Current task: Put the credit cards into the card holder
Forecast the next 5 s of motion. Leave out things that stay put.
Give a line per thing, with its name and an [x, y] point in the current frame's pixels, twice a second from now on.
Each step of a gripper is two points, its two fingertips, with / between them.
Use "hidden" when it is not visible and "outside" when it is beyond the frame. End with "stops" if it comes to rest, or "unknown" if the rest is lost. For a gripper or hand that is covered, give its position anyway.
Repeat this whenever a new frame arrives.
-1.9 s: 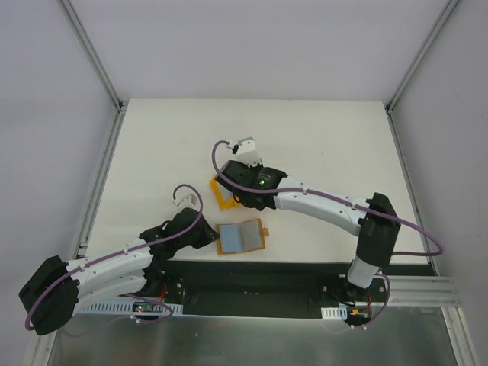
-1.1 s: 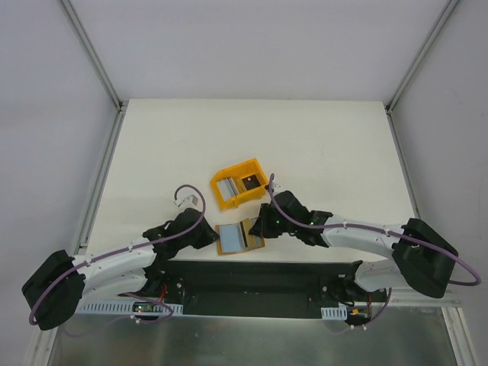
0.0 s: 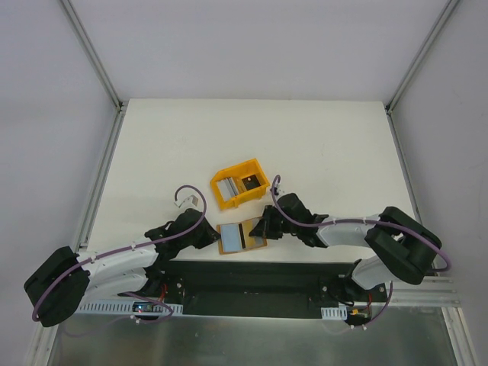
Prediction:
gold card with black stripe: [249, 235] [249, 234] [250, 234] [250, 235] [249, 235] [247, 235] [244, 236] [243, 237] [238, 238] [235, 238] [233, 239]
robot's right gripper: [250, 234]/[250, 234] [251, 234]/[251, 234] [251, 234]/[251, 234] [252, 235]/[252, 235] [251, 236]/[251, 236] [248, 237]/[248, 237] [244, 238]/[244, 238] [245, 236]/[250, 236] [240, 239]/[244, 239] [236, 242]/[239, 241] [236, 239]/[245, 236]

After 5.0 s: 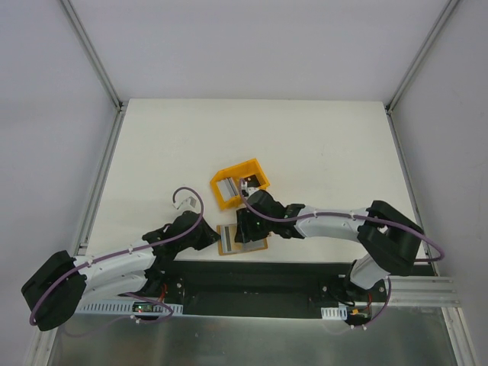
yellow plastic bin: [239, 184] [239, 184] [239, 184] [239, 185] [239, 186] [236, 187] [230, 188] [229, 186] [232, 188] stops
gold card with black stripe: [234, 185] [234, 185] [234, 185] [234, 186] [234, 186] [230, 188] [224, 190] [223, 190] [227, 191] [228, 191] hidden
robot's right gripper: [236, 239]/[244, 237] [239, 225]/[253, 220] [233, 197]/[256, 190] [224, 187]/[244, 179] [221, 189]/[241, 182] [218, 192]/[238, 186] [213, 195]/[233, 190] [210, 193]/[227, 191] [213, 194]/[229, 193] [214, 200]/[233, 194] [212, 203]/[233, 194]

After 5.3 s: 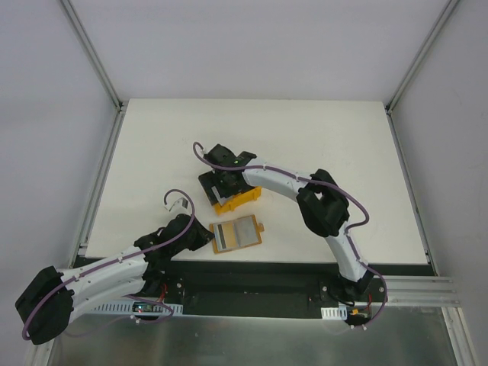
yellow plastic bin: [233, 190] [234, 189] [235, 189] [241, 184] [247, 180] [249, 180] [249, 180] [249, 180] [248, 180] [247, 180] [244, 181]
stack of white cards: [223, 194] [225, 194] [225, 193] [231, 187] [236, 183] [237, 182] [236, 183] [236, 183] [235, 183] [235, 184] [231, 185]
robot's right gripper: [214, 203]/[234, 193] [216, 201]/[234, 192] [217, 201]/[233, 193] [223, 193]/[240, 187] [227, 191]/[246, 184] [226, 183]/[247, 176] [229, 185]/[250, 180] [224, 185]/[243, 181] [225, 188]/[244, 184] [226, 186]/[243, 183] [228, 185]/[239, 183]

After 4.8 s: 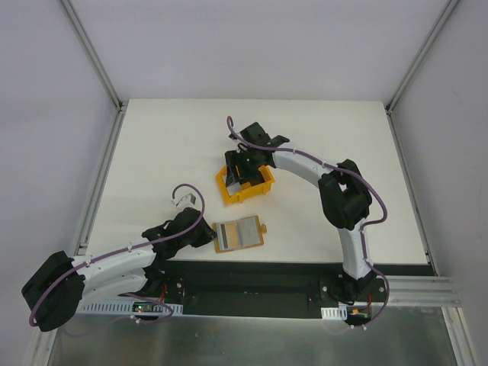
orange card holder with clear sleeves: [239, 234] [239, 234] [239, 234] [239, 234] [241, 236] [243, 236] [246, 236] [251, 236] [249, 241] [248, 239] [246, 238]
gold card with black stripe: [229, 235] [229, 235] [229, 235] [230, 235] [232, 236] [234, 236] [237, 235] [242, 233] hidden hidden hidden
gold card with black stripe: hidden hidden [239, 184] [242, 175] [251, 182] [254, 226] [250, 233] [252, 232] [264, 223] [260, 230] [255, 237]
robot's left gripper: [217, 234]/[217, 234] [217, 234]/[217, 233] [217, 234]/[217, 234] [218, 232]/[218, 232] [220, 233]/[220, 233] [222, 232]/[223, 232] [226, 230]/[227, 230] [240, 226]/[240, 226] [228, 236]/[229, 236] [224, 236]/[224, 236] [224, 237]/[225, 237]
robot's right gripper: [228, 185]/[240, 183] [232, 184]/[236, 183] [237, 183]/[237, 183] [244, 173]/[244, 173] [258, 184]/[258, 184] [256, 229]/[256, 229] [250, 235]/[250, 235] [255, 232]/[255, 232] [269, 223]/[269, 223] [260, 227]/[260, 227] [254, 239]/[254, 239]

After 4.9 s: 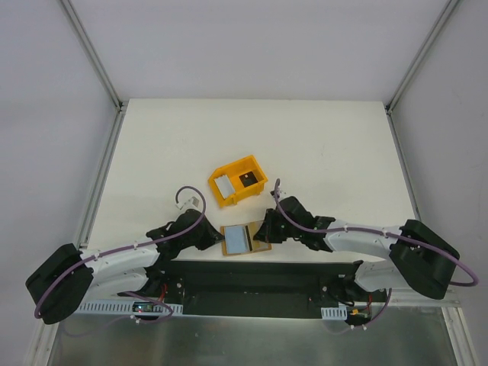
gold card with black stripe: [256, 236] [252, 238] [254, 234] [253, 234] [253, 235] [254, 236] [252, 236] [250, 237] [248, 237] stops

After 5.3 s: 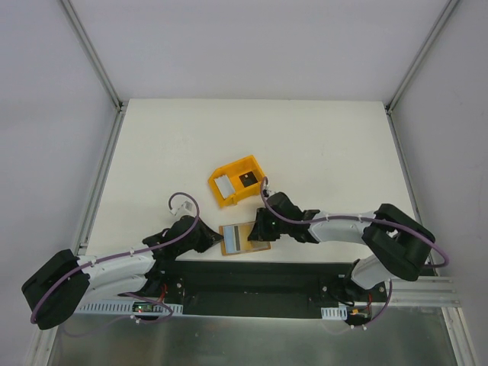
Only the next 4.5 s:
robot's right gripper: [249, 238]/[250, 239] [244, 237]/[250, 237] [243, 235]/[250, 235] [239, 235]/[246, 234] [239, 235]/[245, 234] [239, 235]/[244, 234] [239, 236]/[243, 236] [239, 236]/[246, 235] [239, 240]/[244, 239] [241, 240]/[245, 239]

